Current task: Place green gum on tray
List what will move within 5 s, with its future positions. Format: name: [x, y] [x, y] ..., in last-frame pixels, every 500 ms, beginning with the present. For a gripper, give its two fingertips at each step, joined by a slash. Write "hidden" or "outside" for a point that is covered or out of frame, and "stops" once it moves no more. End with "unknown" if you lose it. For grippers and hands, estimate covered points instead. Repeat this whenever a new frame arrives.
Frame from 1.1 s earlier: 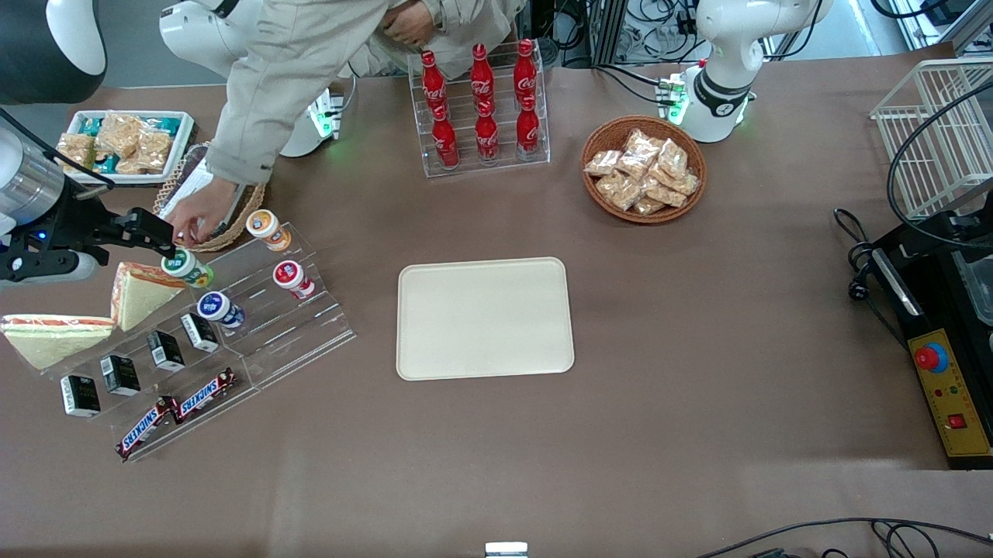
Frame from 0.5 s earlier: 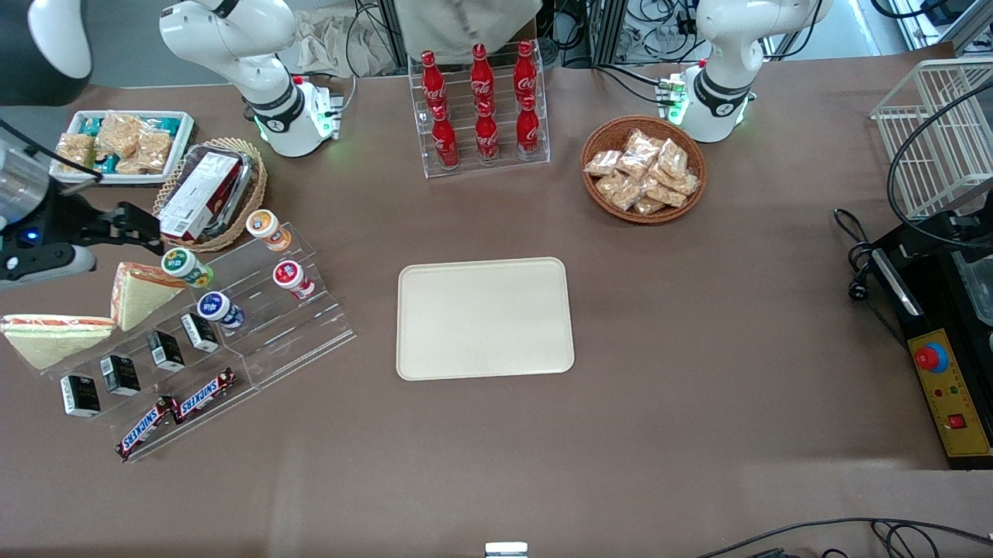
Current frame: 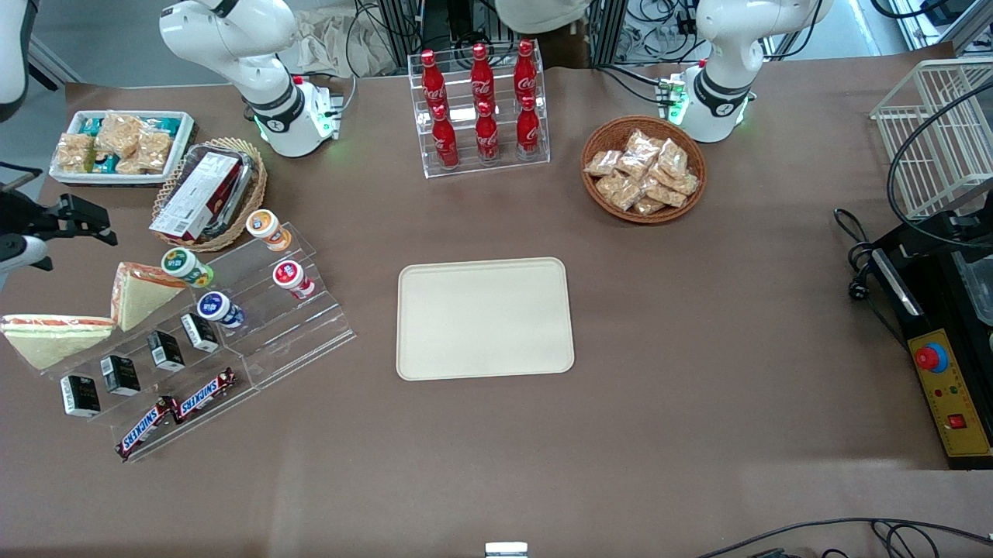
green gum bottle: [188, 267] [188, 267] [188, 267] [191, 266] [194, 265] [215, 264] [266, 261] [317, 258] [367, 264] [408, 284] [417, 284]
gripper: [56, 263]/[114, 241] [124, 263]/[173, 242] [154, 265]/[198, 245] [158, 269]/[201, 250] [169, 270]/[208, 252] [176, 269]/[202, 257] [122, 251]/[155, 235] [220, 221]/[256, 214] [368, 257]/[398, 258] [394, 276]/[419, 280] [411, 280]/[434, 285]

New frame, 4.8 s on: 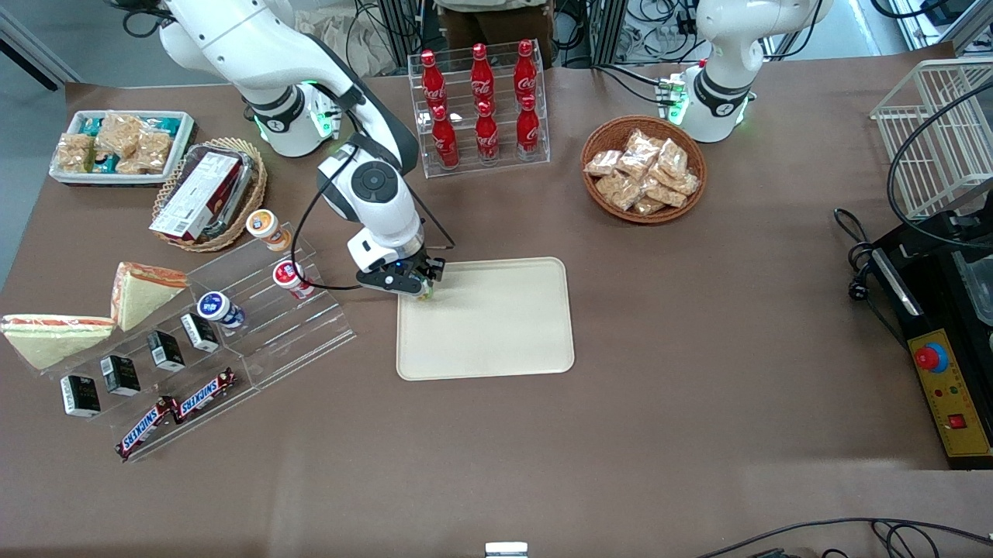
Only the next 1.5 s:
gripper: [407, 279]/[431, 283] [404, 278]/[440, 286] [399, 281]/[438, 289] [327, 240]/[380, 243]

